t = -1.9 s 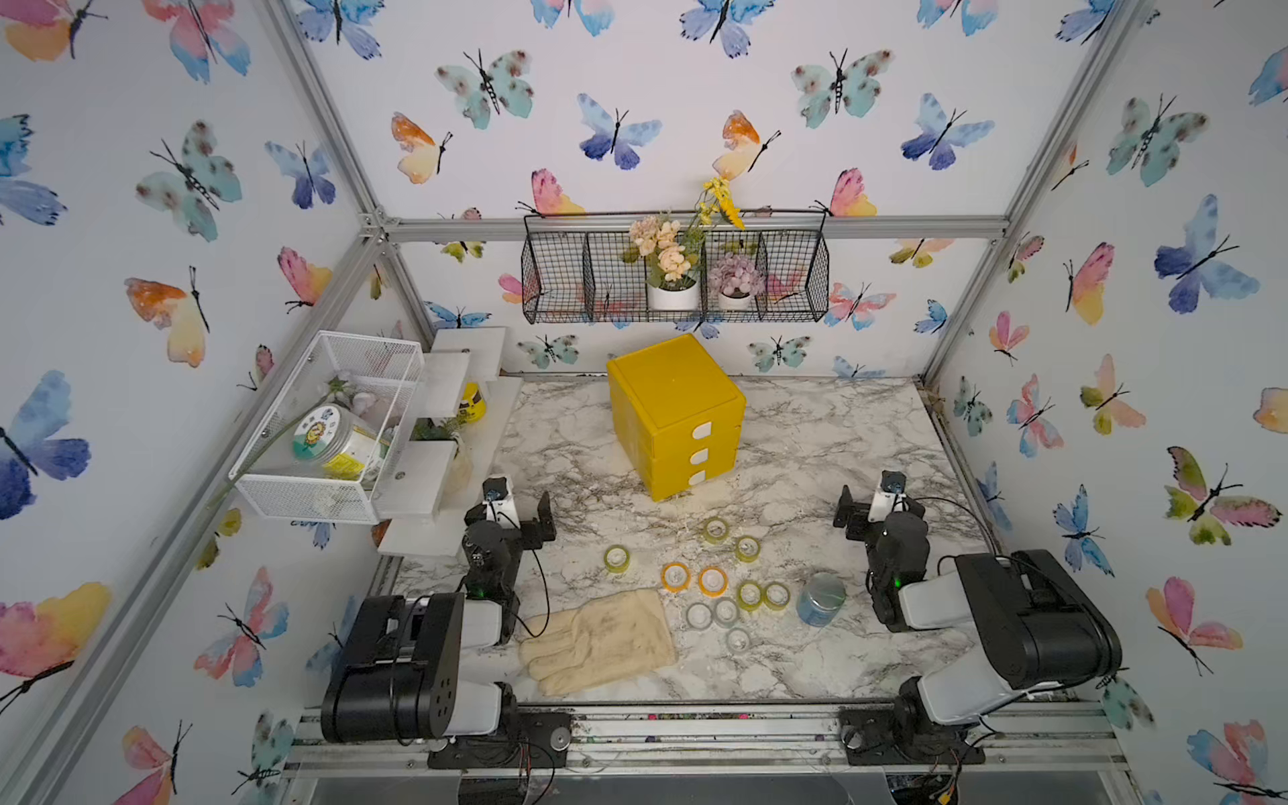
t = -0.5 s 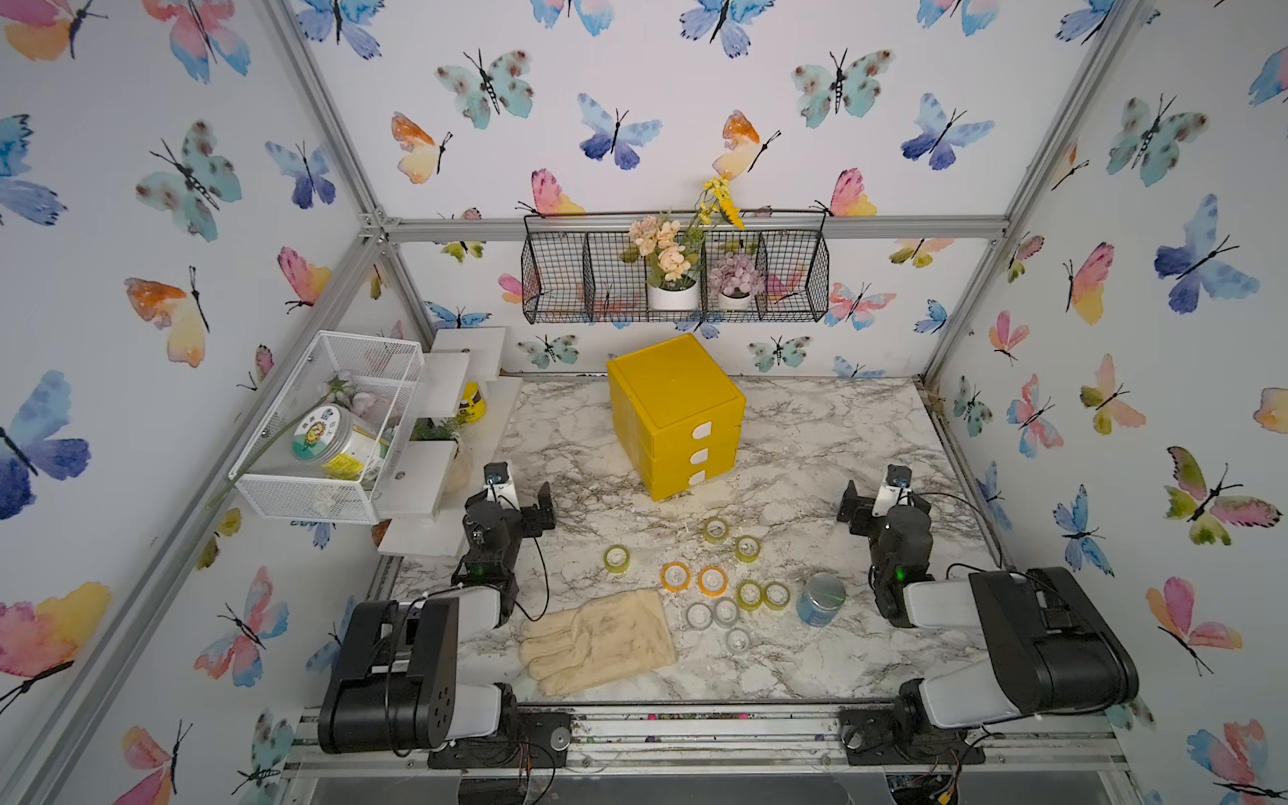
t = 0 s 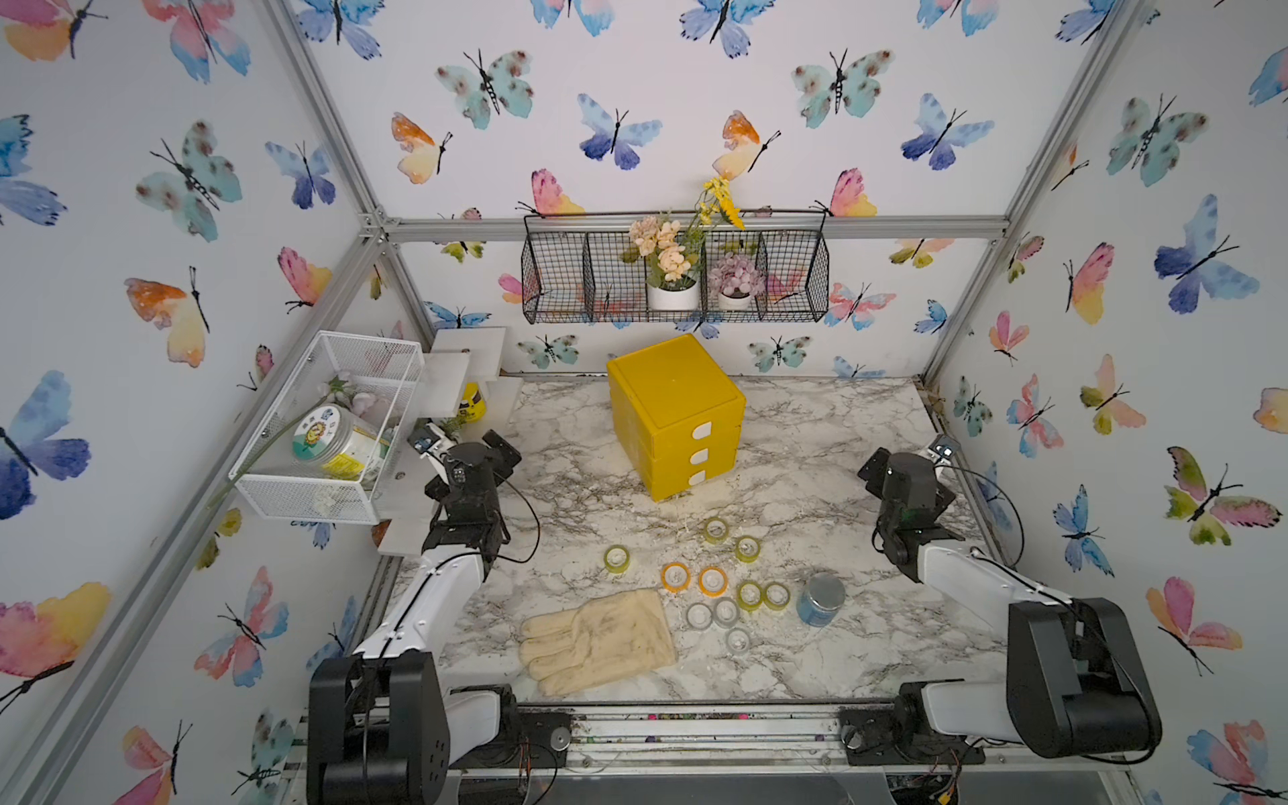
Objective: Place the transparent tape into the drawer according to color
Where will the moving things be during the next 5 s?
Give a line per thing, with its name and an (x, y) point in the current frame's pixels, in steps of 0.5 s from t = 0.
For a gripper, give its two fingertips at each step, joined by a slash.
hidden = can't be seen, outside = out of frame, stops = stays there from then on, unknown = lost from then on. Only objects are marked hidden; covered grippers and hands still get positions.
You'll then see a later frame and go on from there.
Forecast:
robot's left gripper: (449, 469)/(490, 433) (522, 449)/(563, 421) (583, 401)/(628, 386) (592, 405)/(633, 392) (601, 409)/(639, 396) (604, 411)/(641, 398) stops
robot's right gripper: (885, 448)/(929, 478) (836, 448)/(870, 471) (780, 441)/(803, 451) (736, 444)/(753, 450) (714, 429)/(723, 441) (696, 421)/(700, 437) stops

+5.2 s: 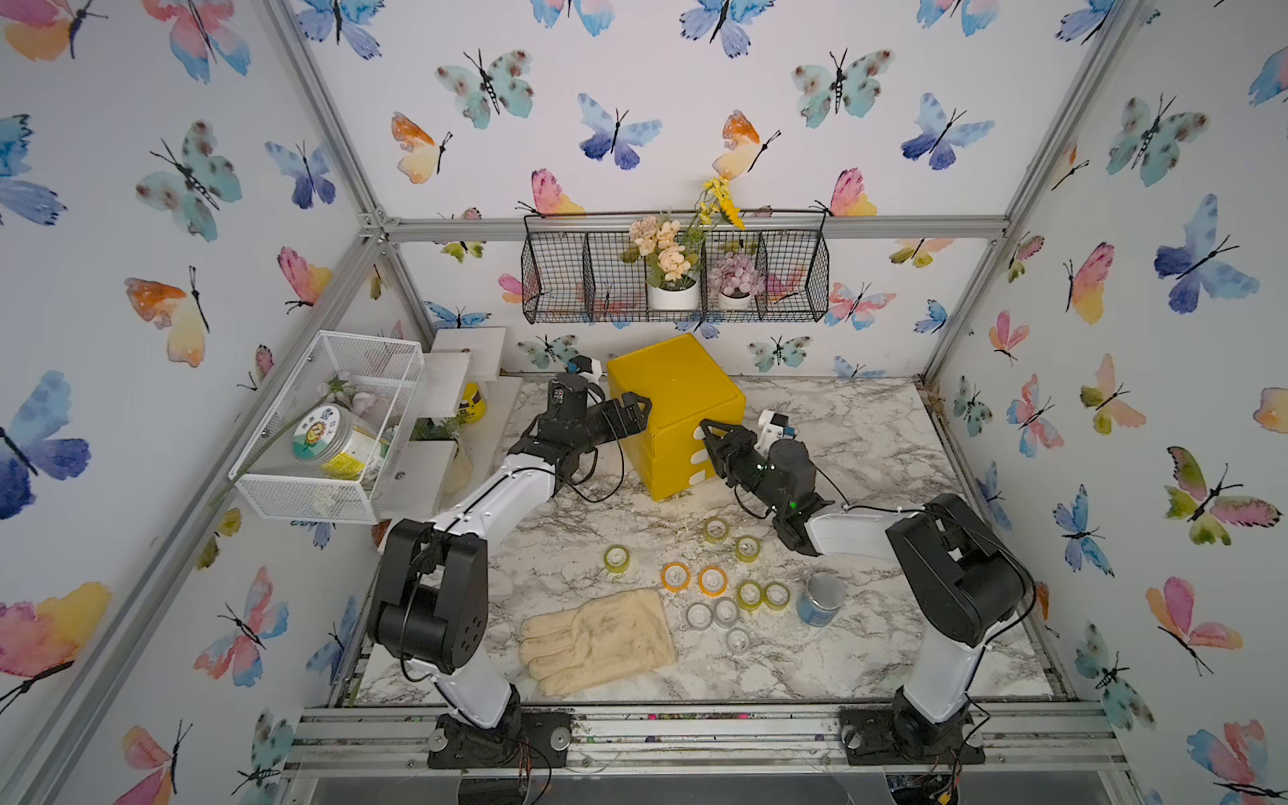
yellow top drawer: (680, 400) (702, 433) (714, 449) stops
robot's left gripper: (614, 415)/(650, 404) (615, 416)/(650, 404) (620, 419)/(655, 406) (621, 421)/(657, 407) (608, 445)/(648, 431) (600, 548)/(645, 542) (600, 581)/(646, 574) (597, 582)/(644, 575) (597, 584)/(643, 577) stops
robot's right gripper: (701, 422)/(702, 433) (728, 457)/(727, 466) (743, 479)/(743, 488) (742, 477)/(743, 496) (763, 496)/(777, 510) (746, 568)/(768, 567) (730, 645)/(755, 630) (717, 649)/(743, 628) (723, 656)/(746, 636) (724, 653)/(742, 637) (704, 629)/(719, 612)

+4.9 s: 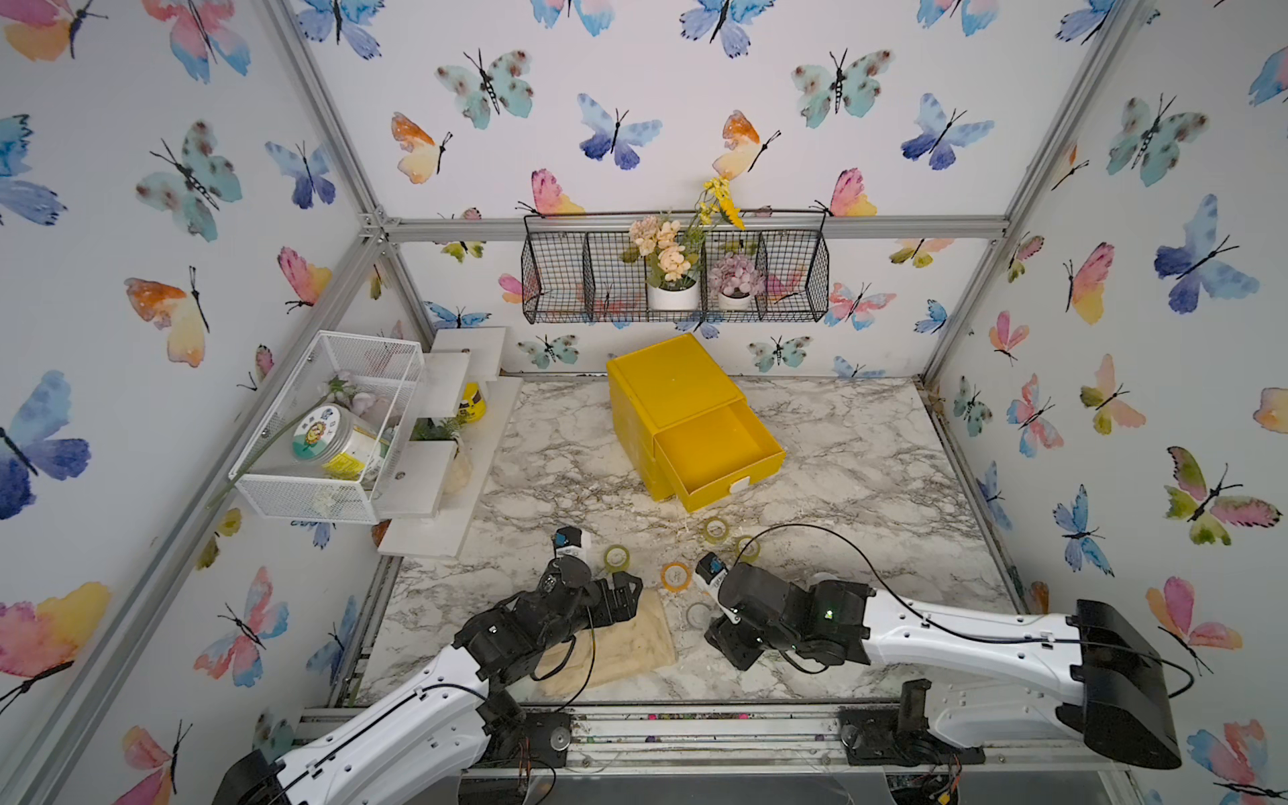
robot's left gripper: (594, 592)/(640, 584) (595, 591)/(642, 584) (602, 591)/(648, 586) (603, 593)/(650, 589) (628, 599)/(678, 607) (670, 619)/(713, 645) (677, 617)/(713, 643) (686, 609)/(714, 628) (686, 612)/(710, 629) stops
robot's right gripper: (707, 636)/(723, 620) (718, 501)/(737, 490) (724, 437)/(744, 431) (716, 430)/(748, 422) (743, 438)/(771, 428) (769, 520)/(793, 511) (770, 520)/(793, 511) (774, 515)/(798, 506) stops

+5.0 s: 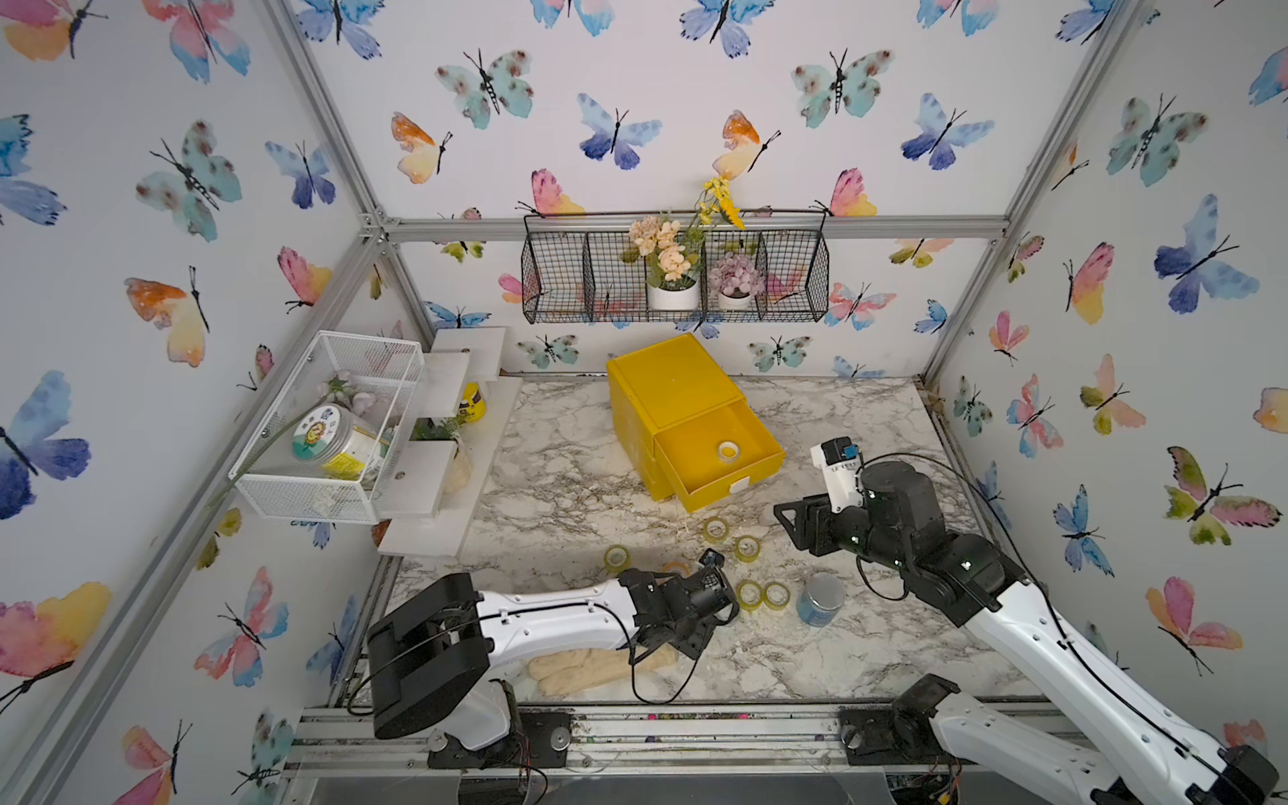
robot's left gripper: (681, 618)/(704, 633) (681, 591)/(707, 606) (683, 445)/(712, 452) (695, 445)/(720, 452) (692, 439)/(728, 451) (676, 443)/(730, 459) (621, 521)/(674, 531) (603, 565)/(655, 569) stops
robot's right gripper: (777, 512)/(803, 505) (775, 508)/(802, 501) (774, 507)/(800, 501) (774, 511)/(800, 505) (773, 511)/(801, 505) (768, 522)/(794, 514) (733, 617)/(754, 603) (724, 636)/(747, 621) (712, 619)/(735, 603) (711, 621)/(731, 606) (705, 584)/(724, 570)

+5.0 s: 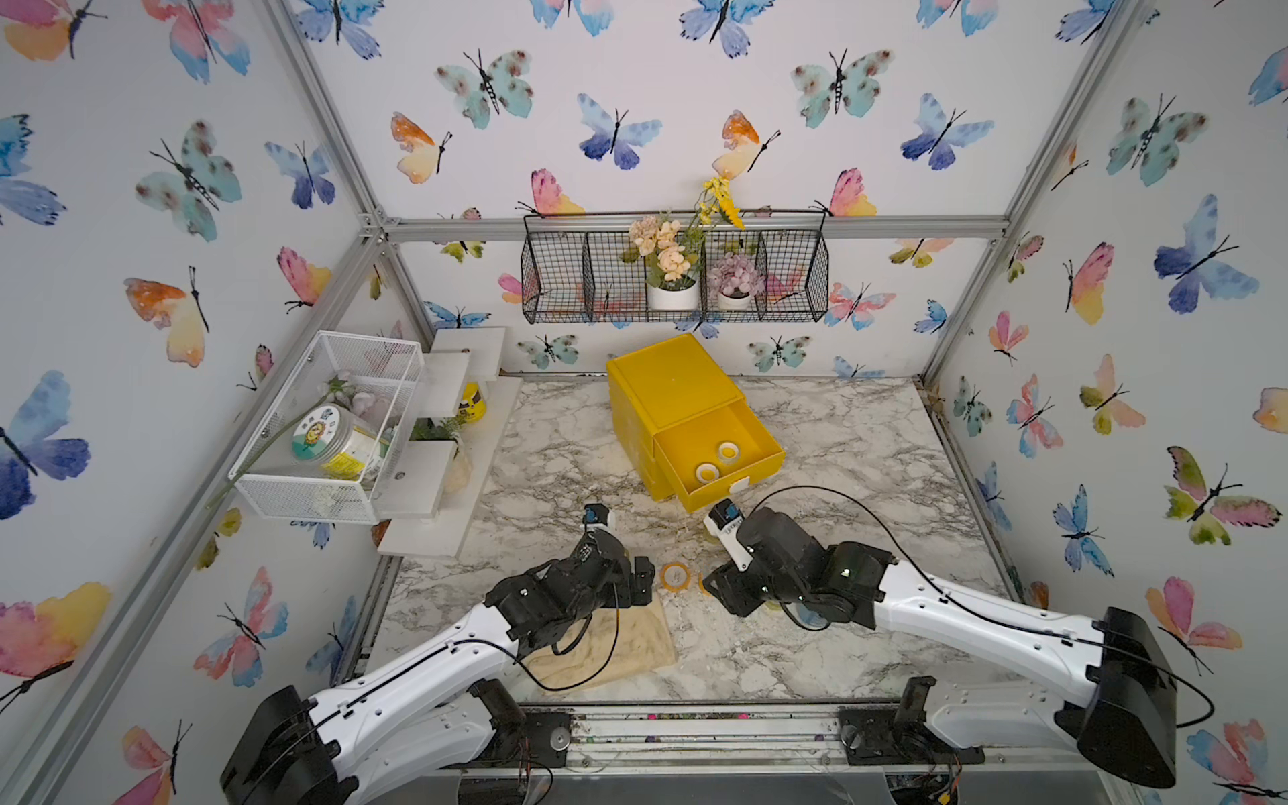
yellow top drawer: (714, 449) (714, 449) (714, 449) (714, 449) (714, 449) (708, 440) (697, 425) (684, 408) (678, 398) stops
clear tape roll: hidden (717, 455) hidden hidden (731, 427) (726, 423) (718, 417) hidden hidden hidden hidden
robot's left gripper: (602, 571)/(653, 571) (601, 572)/(653, 571) (597, 573)/(649, 573) (598, 562)/(651, 560) (598, 464)/(652, 456) (604, 435)/(655, 426) (602, 433)/(653, 424) (607, 433)/(657, 424) stops
robot's right gripper: (705, 584)/(724, 570) (715, 446)/(739, 435) (722, 441)/(744, 434) (715, 424)/(745, 415) (755, 454)/(778, 449) (747, 500)/(768, 497) (726, 479)/(746, 476) (698, 441)/(718, 439) (689, 433)/(712, 431) (699, 446)/(718, 452) (695, 451)/(708, 464)

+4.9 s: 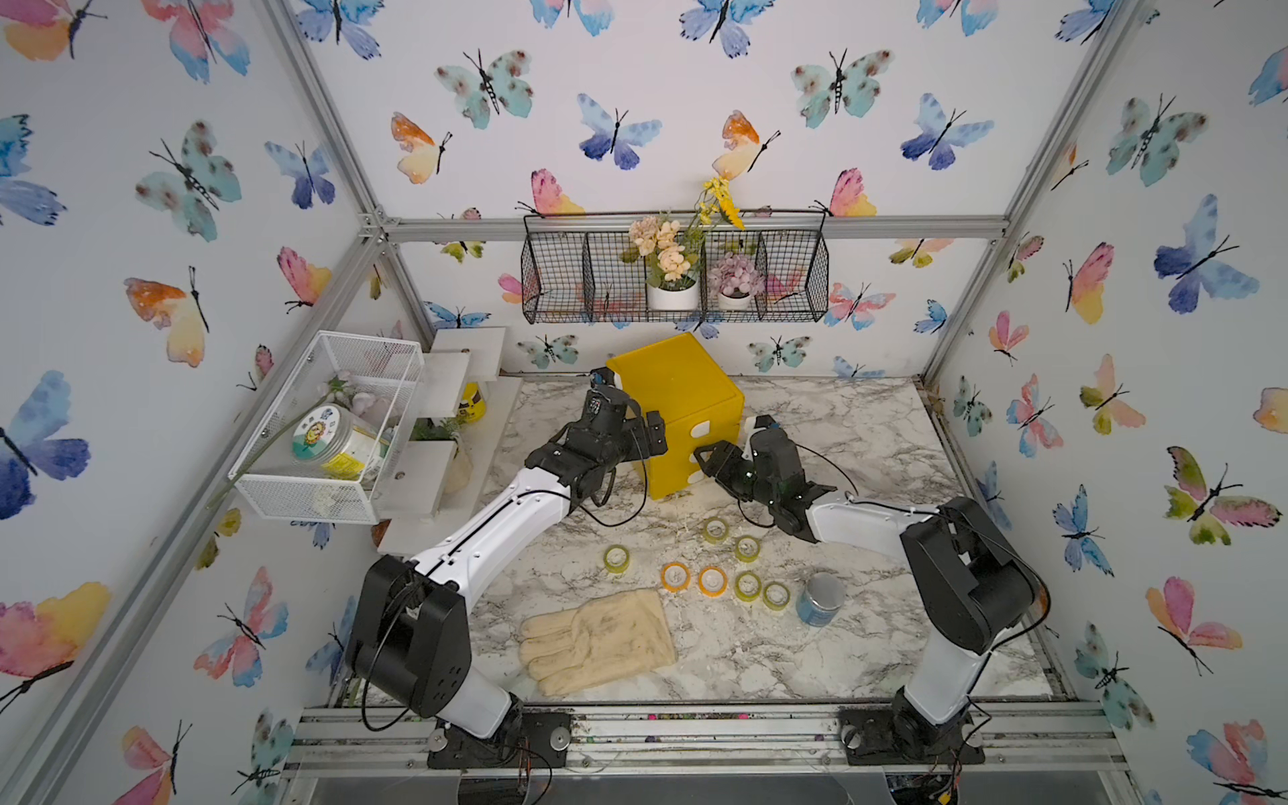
yellow middle drawer: (680, 431) (680, 431) (680, 431) (680, 431) (683, 434) (697, 453) (706, 467) stops
robot's left gripper: (613, 433)/(662, 424) (614, 433)/(663, 425) (614, 433)/(663, 425) (614, 433)/(664, 425) (614, 433)/(664, 425) (614, 433)/(664, 425) (615, 433)/(664, 425) (616, 434)/(665, 426) (603, 475)/(653, 464) (599, 549)/(649, 542) (600, 585)/(651, 579)
robot's right gripper: (693, 448)/(708, 461) (699, 451)/(706, 466) (697, 450)/(701, 466) (693, 444)/(695, 456) (695, 449)/(696, 458) (716, 478)/(717, 486) (727, 493)/(727, 501) (730, 490)/(731, 504) (737, 505)/(746, 518) (744, 544)/(762, 547) (726, 583)/(750, 576)

